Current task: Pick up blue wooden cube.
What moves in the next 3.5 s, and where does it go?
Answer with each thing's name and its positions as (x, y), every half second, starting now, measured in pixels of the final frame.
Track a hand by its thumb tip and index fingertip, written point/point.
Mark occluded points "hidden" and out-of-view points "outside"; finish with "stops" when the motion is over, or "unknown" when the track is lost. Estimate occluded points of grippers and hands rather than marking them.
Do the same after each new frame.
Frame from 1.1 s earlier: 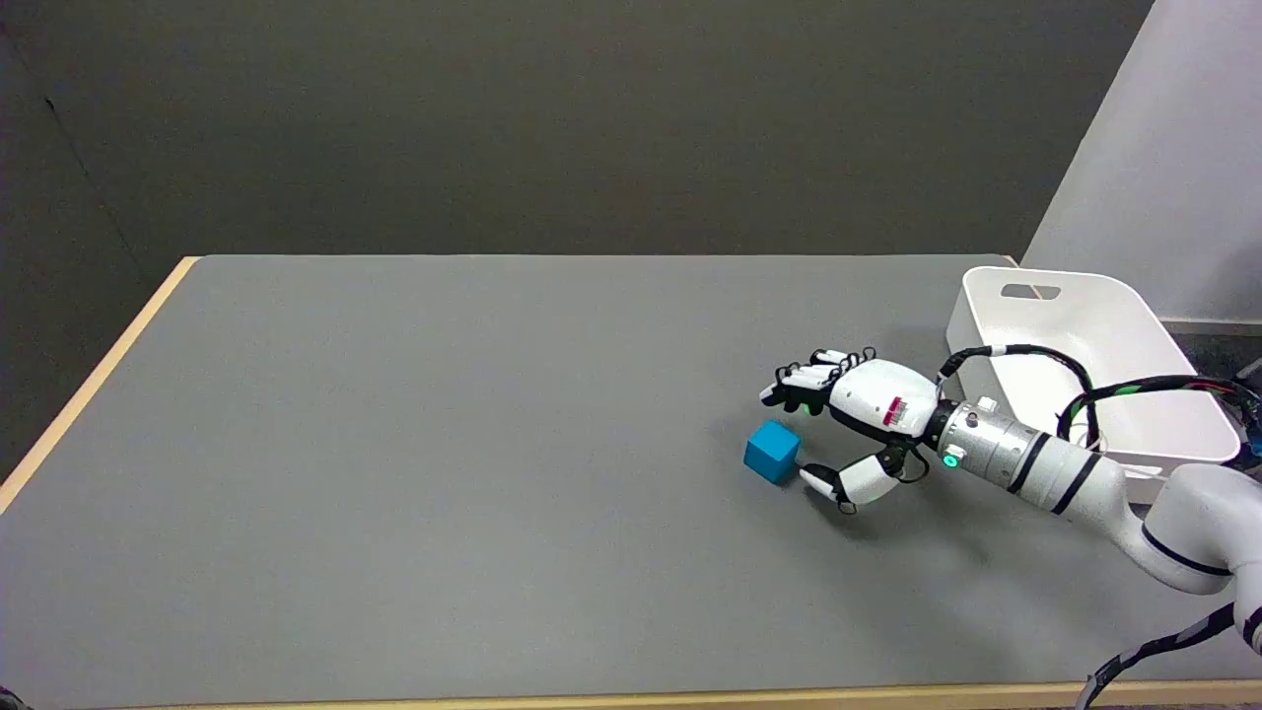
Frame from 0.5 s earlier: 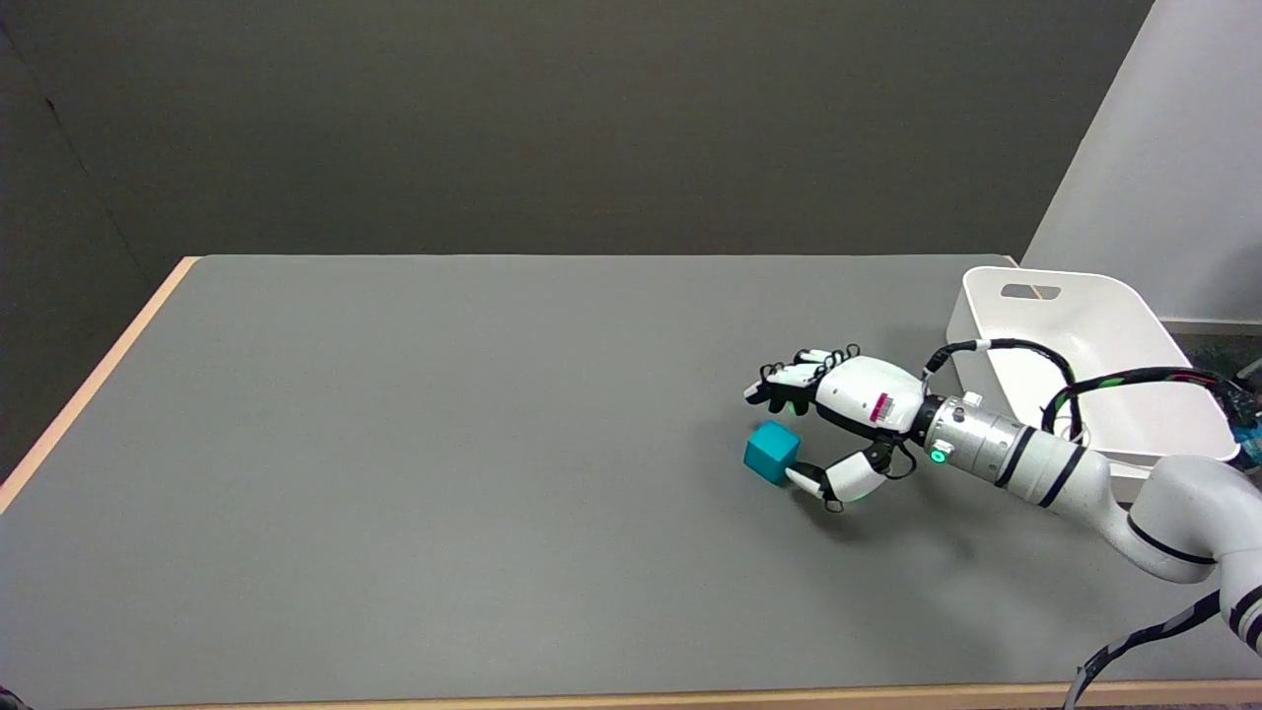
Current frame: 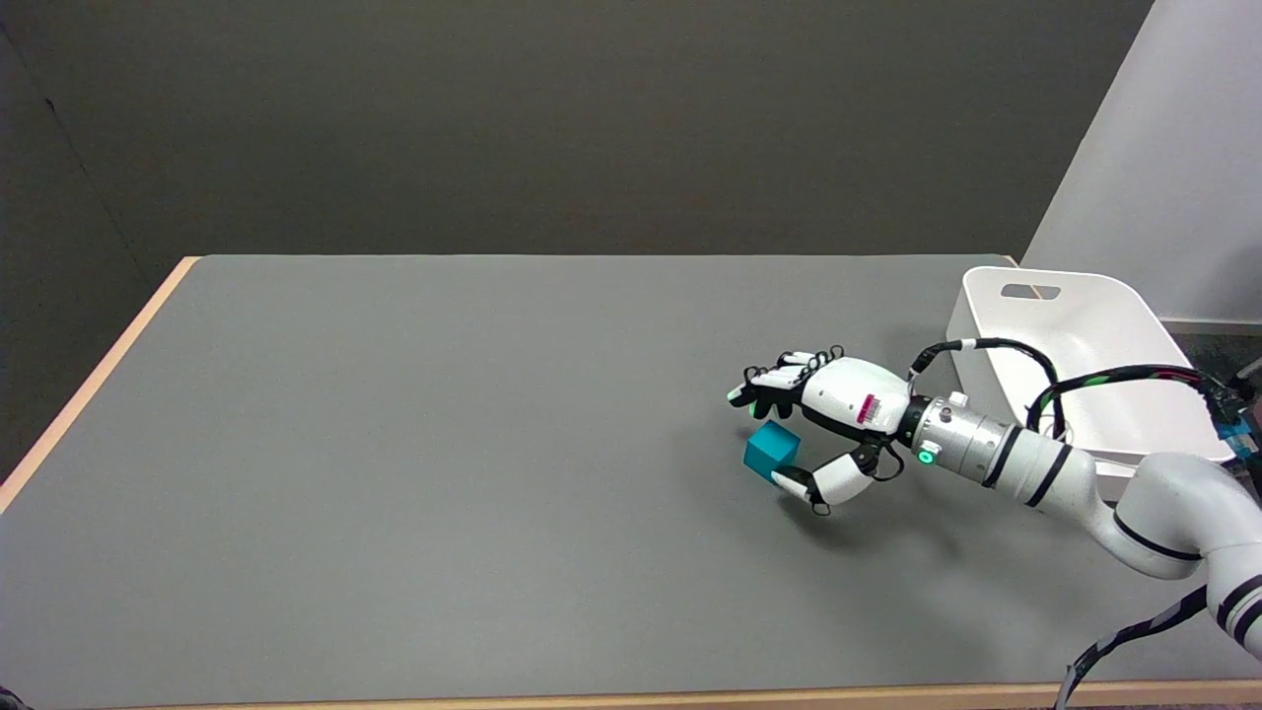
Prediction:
blue wooden cube: (773, 452) (773, 452) (774, 457) (776, 464) (781, 467) (781, 454) (789, 404) (854, 247)
white five-fingered robot hand: (773, 473)/(730, 400) (768, 480)/(739, 433) (763, 489)/(742, 446) (758, 501)/(744, 452) (755, 502)/(747, 452) (755, 486)/(749, 438) (763, 434)/(765, 387) (818, 276)/(832, 229)

